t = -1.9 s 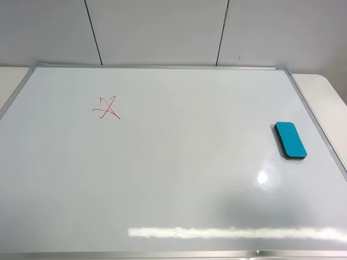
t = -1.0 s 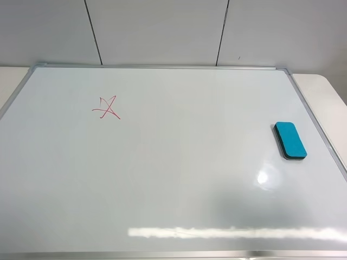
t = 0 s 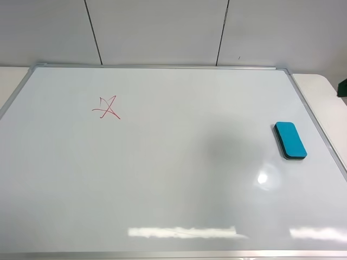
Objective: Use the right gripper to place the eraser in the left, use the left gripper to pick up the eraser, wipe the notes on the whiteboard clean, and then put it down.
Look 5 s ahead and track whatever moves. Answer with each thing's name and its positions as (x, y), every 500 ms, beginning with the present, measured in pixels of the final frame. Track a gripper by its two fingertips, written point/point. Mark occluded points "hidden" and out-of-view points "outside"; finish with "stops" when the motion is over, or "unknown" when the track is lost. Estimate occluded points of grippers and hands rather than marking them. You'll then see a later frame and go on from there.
blue whiteboard eraser: (290, 141) (290, 141) (290, 141) (290, 141) (290, 141) (250, 145) (210, 148) (166, 151) (106, 152) (66, 155) (67, 154)
right gripper: outside (298, 121)/(327, 129) (294, 123)/(321, 130) (289, 127)/(311, 131) (283, 131)/(301, 132) (242, 135)/(260, 136) (200, 140)/(219, 141) (155, 143)/(175, 144) (96, 143)/(116, 143) (56, 145)/(82, 145) (78, 101)/(98, 104)

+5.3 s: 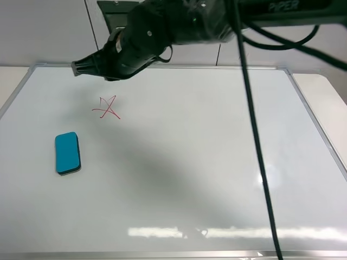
right gripper: (91, 75)/(108, 80) (186, 80)/(204, 83) (325, 71)/(344, 80) outside outside outside outside outside outside outside outside

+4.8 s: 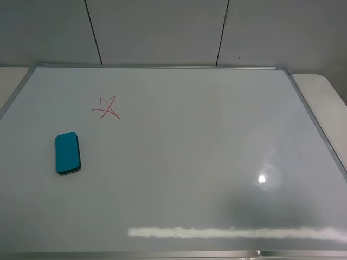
left gripper: outside outside outside outside outside (11, 133)/(61, 125) (34, 149)/(83, 142) (39, 154)/(86, 147) (42, 156)/(88, 148) (50, 155)/(84, 149) (51, 155)/(83, 149)

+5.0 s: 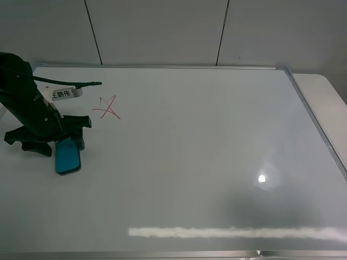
blue whiteboard eraser: (68, 153) (66, 154) (67, 126) (74, 105) (83, 101) (90, 105) (131, 118) (105, 105) (80, 97) (87, 99) (132, 104)
left gripper: (51, 155)/(83, 149) (55, 153)/(78, 149) (57, 125)/(80, 123) (65, 102)/(87, 104) (75, 96)/(94, 100) (82, 101)/(101, 105) (124, 113)/(142, 119) (97, 102)/(115, 105) (72, 95)/(90, 96) (78, 97)/(96, 97) (124, 102)/(142, 103)

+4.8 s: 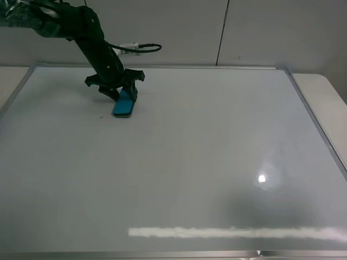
blue whiteboard eraser: (125, 102) (144, 107) (106, 105) (94, 112) (79, 118) (105, 140) (103, 137) (101, 134) (95, 133) (91, 139) (89, 142)
left gripper: (117, 100)/(135, 101) (137, 104)/(154, 106) (99, 101)/(117, 105) (86, 109)/(104, 112) (71, 115)/(91, 118) (97, 134)/(118, 140) (94, 133)/(116, 137) (91, 132)/(114, 133) (85, 131)/(108, 133) (79, 130)/(115, 132) (65, 107)/(111, 111)

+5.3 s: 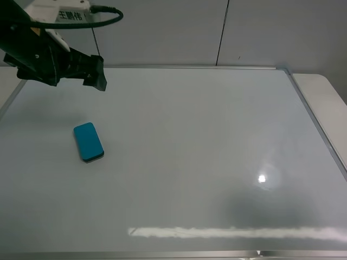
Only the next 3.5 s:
left gripper: (55, 85)/(104, 90) (0, 43)/(46, 47) outside outside outside outside outside outside

